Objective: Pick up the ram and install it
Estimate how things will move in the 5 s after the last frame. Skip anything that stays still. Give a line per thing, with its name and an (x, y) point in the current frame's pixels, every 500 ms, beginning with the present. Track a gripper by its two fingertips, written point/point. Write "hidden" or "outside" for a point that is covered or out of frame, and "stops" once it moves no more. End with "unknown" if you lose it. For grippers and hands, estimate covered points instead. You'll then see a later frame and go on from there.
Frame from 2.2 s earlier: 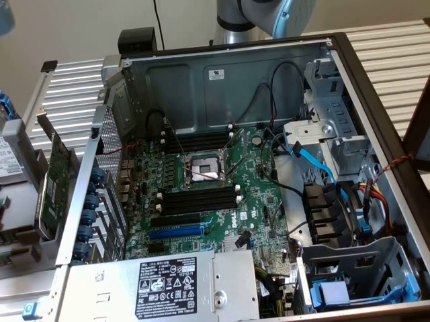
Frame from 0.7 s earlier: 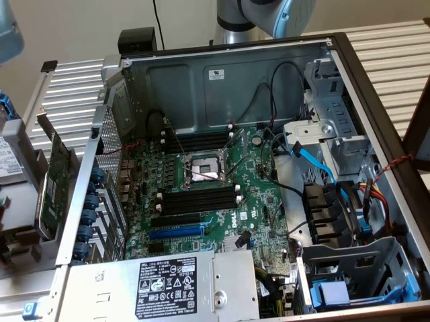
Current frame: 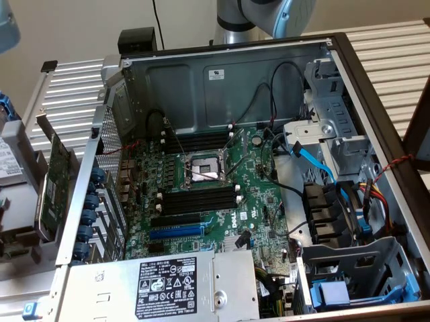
green RAM stick: (5, 254) (5, 245) (4, 235) (3, 226) (3, 215) (3, 203) (3, 192) (3, 178) (4, 161) (4, 142) (5, 127)

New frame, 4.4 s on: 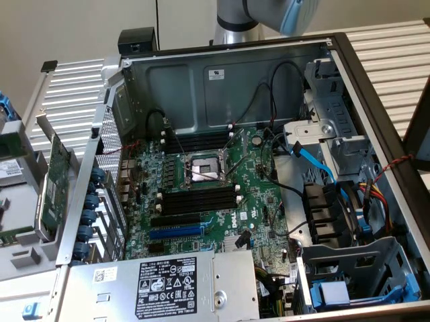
green RAM stick: (4, 146) (5, 130) (8, 119) (16, 114) (24, 109) (33, 105) (51, 104) (70, 103) (90, 102) (109, 102) (121, 101)
robot gripper: outside outside outside outside outside (48, 104)/(51, 98) (68, 102)/(71, 96) (89, 100)/(91, 94) (110, 99)/(112, 93) (129, 99)/(131, 92) (141, 98)/(142, 92)

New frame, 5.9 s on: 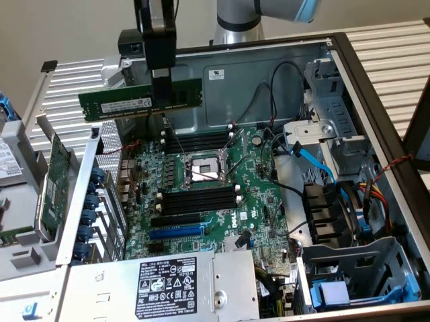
green RAM stick: (141, 100) (156, 98) (171, 96) (183, 93) (192, 88) (193, 78) (193, 73) (194, 69) (195, 68) stops
robot gripper: (163, 97)/(163, 91) (177, 95)/(178, 89) (192, 92)/(193, 86) (204, 89)/(204, 83) (213, 84)/(212, 78) (214, 74)/(213, 68) (213, 68)/(212, 62) stops

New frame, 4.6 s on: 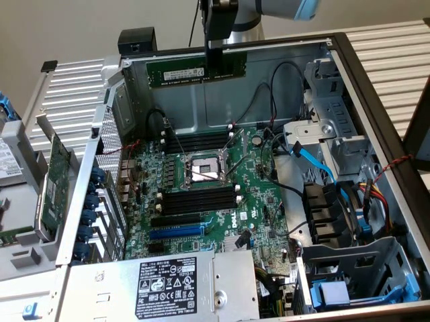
green RAM stick: (197, 70) (197, 70) (198, 71) (198, 71) (198, 71) (198, 72) (198, 74) (197, 77) (196, 81) (194, 84) (192, 86)
robot gripper: (215, 65)/(214, 60) (215, 66)/(214, 61) (215, 66)/(214, 61) (215, 67)/(214, 61) (215, 67)/(214, 62) (215, 68)/(214, 62) (215, 71)/(214, 66) (214, 75)/(213, 70) (212, 80)/(211, 74) (209, 82)/(209, 76) (207, 83)/(207, 78)

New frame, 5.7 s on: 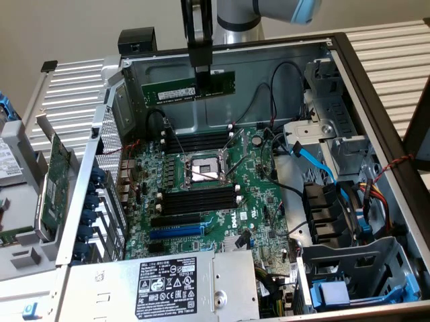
green RAM stick: (189, 89) (190, 93) (190, 96) (191, 101) (193, 107) (193, 112) (193, 113) (191, 114) (191, 119) (192, 123) (192, 126)
robot gripper: (204, 86)/(204, 80) (205, 90)/(204, 84) (205, 93)/(204, 88) (206, 98)/(205, 93) (207, 104)/(206, 99) (207, 109)/(207, 104) (207, 110)/(206, 106) (205, 112)/(204, 107) (205, 116)/(204, 111) (205, 121)/(204, 116) (205, 124)/(204, 119)

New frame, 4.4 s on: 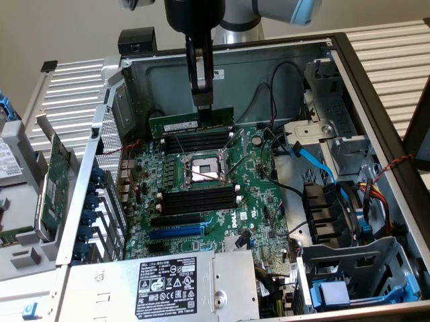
green RAM stick: (192, 123) (192, 125) (192, 128) (192, 131) (191, 132) (191, 133) (191, 134) (192, 136) (192, 139) (192, 143) (192, 147)
robot gripper: (205, 120)/(204, 115) (205, 123)/(204, 119) (205, 126)/(204, 122) (205, 130)/(204, 125) (205, 132)/(204, 127) (205, 132)/(204, 127) (204, 133)/(204, 128) (204, 134)/(204, 130) (205, 139)/(204, 134) (205, 143)/(205, 138) (206, 147)/(205, 142)

